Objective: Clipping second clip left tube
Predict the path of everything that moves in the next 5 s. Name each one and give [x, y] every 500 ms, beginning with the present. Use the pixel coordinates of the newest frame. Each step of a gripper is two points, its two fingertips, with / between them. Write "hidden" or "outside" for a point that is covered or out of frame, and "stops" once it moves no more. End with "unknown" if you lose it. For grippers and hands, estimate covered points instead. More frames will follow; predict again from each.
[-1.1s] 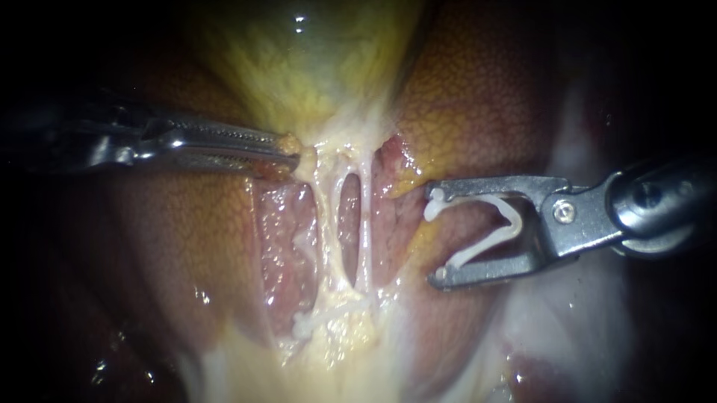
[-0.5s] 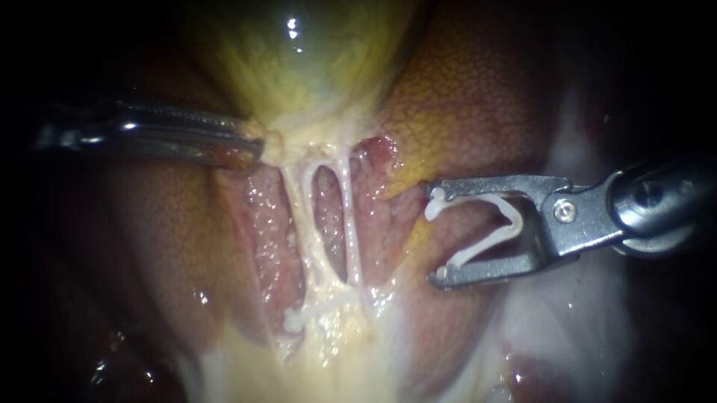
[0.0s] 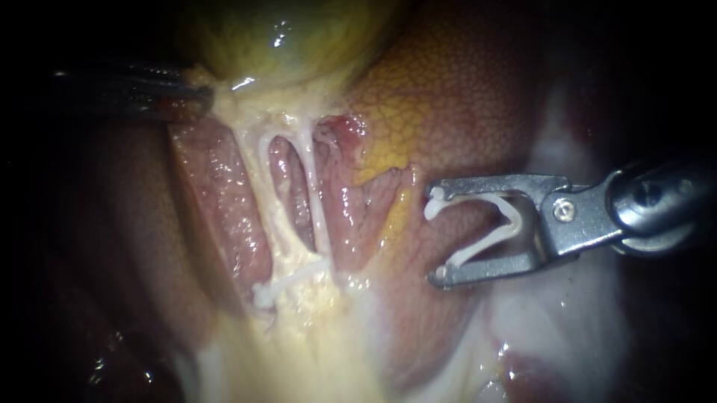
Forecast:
white surgical clip: [477, 232] [437, 229] [398, 226] [369, 243] [361, 239] [343, 233] [331, 240] [348, 239] [366, 235] [357, 234] [344, 242]
green gallbladder: [280, 40] [288, 45] [296, 49] stops
cream-colored cystic duct: [269, 204] [277, 207] [286, 210] [288, 213] [289, 213] [287, 214] [286, 215] [287, 215] stops
thin pale cystic artery: [317, 199] [324, 203] [332, 206] [333, 208] [329, 208] [306, 206] [298, 208] [311, 208] [331, 209] stops
left gripper: [214, 95]/[210, 111] [226, 104]/[222, 119] [239, 112]/[234, 127] [242, 114]/[238, 128] [244, 116]/[240, 130] [245, 118]/[241, 132] [245, 118]/[241, 132] [245, 118]/[241, 133] stops
right gripper: [427, 190]/[431, 280] [388, 192]/[392, 279] [348, 194]/[352, 279] [326, 216]/[330, 298] [322, 212]/[323, 286] [299, 211]/[306, 282] [289, 223]/[292, 295] [305, 219]/[311, 294] [323, 212]/[333, 290] [311, 215]/[323, 289] [298, 224]/[312, 298]

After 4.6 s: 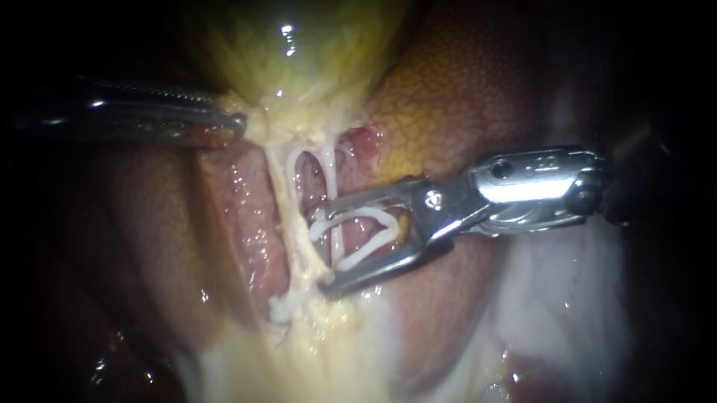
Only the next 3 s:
white surgical clip: [355, 234] [341, 244] [327, 254] [310, 283] [303, 291] [298, 292] [289, 287]
cream-colored cystic duct: [290, 215] [292, 218] [293, 221] [294, 226] stops
right gripper: [309, 215]/[322, 289] [295, 227]/[310, 300] [281, 238]/[298, 311] [264, 264]/[285, 341] [256, 276]/[275, 345] [250, 284]/[267, 341] [239, 291]/[241, 309]

